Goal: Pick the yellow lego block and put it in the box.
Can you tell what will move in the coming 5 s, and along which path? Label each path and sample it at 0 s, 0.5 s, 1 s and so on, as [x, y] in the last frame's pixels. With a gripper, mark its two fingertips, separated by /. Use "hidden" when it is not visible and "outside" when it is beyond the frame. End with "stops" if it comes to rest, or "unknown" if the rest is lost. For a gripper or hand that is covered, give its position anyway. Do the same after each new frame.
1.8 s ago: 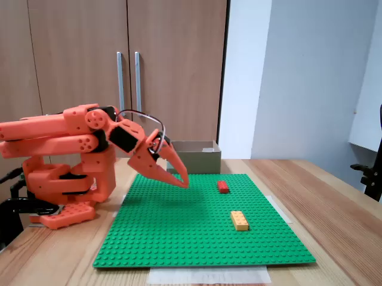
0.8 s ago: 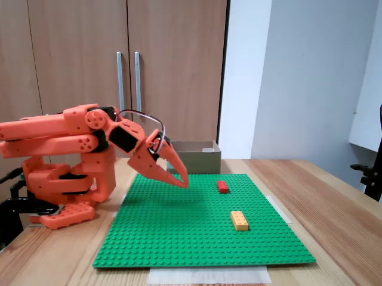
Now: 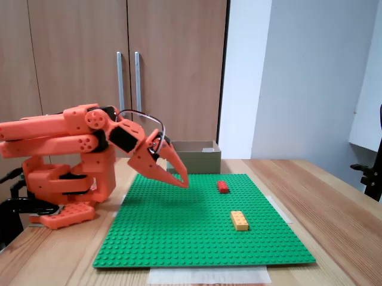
gripper: [184, 197]/[184, 197] [184, 197]/[184, 197] [184, 197]/[184, 197] [184, 197]/[184, 197] [184, 197]/[184, 197] [184, 197]/[184, 197] [184, 197]/[184, 197] [183, 197]/[183, 197] [179, 178]/[179, 178] [192, 150]/[193, 150] [217, 143]/[218, 143]

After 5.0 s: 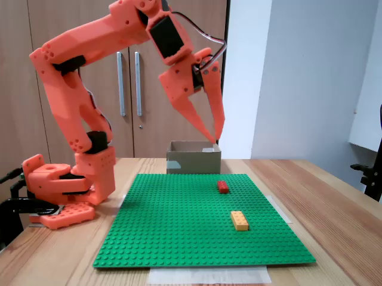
yellow lego block: [239, 220] [239, 220] [239, 220] [239, 220] [239, 220] [239, 220] [239, 220] [237, 220] [232, 220] [229, 220] [227, 218]
gripper: [217, 143]/[218, 143] [229, 184]/[238, 182] [233, 202]/[254, 200] [234, 214]/[268, 212] [230, 217]/[260, 217] [226, 220]/[255, 221] [225, 223]/[254, 224] [226, 221]/[241, 222] [224, 219]/[234, 219] [224, 218]/[230, 219] [223, 216]/[229, 216]

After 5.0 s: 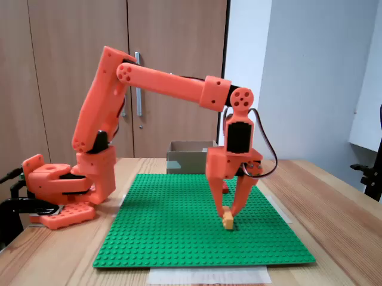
yellow lego block: [227, 218] [227, 194] [228, 169] [233, 143] [229, 127] [211, 113] [191, 105] [178, 106] [178, 111] [186, 119] [194, 131]
gripper: [223, 216]/[229, 216] [224, 200]/[230, 200] [225, 169]/[230, 167] [231, 146]/[235, 143] [226, 131]/[230, 128] [208, 118]/[211, 115] [187, 107]/[189, 104] [176, 109]/[177, 106] [175, 111]/[176, 109] [183, 122]/[185, 120] [193, 133]/[194, 131]

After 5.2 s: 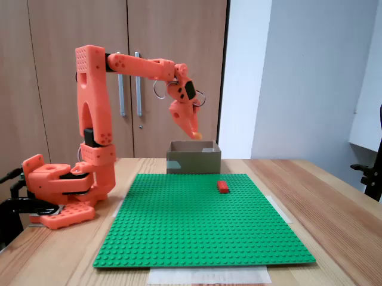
gripper: [193, 138]/[195, 136] [192, 151]/[194, 149] [191, 161]/[193, 159] [192, 161]/[194, 159] [193, 160]/[194, 159] [193, 160]/[197, 156] [191, 151]/[194, 147] [194, 134]/[197, 130] [207, 122]/[208, 119] [211, 126]/[211, 125] [203, 143]/[203, 143]

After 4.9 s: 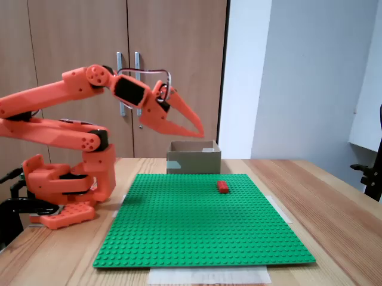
gripper: [205, 138]/[205, 138] [199, 152]/[199, 152] [196, 167]/[196, 167] [197, 179]/[197, 179] [194, 186]/[194, 185] [189, 191]/[189, 191] [187, 194]/[187, 194] stops

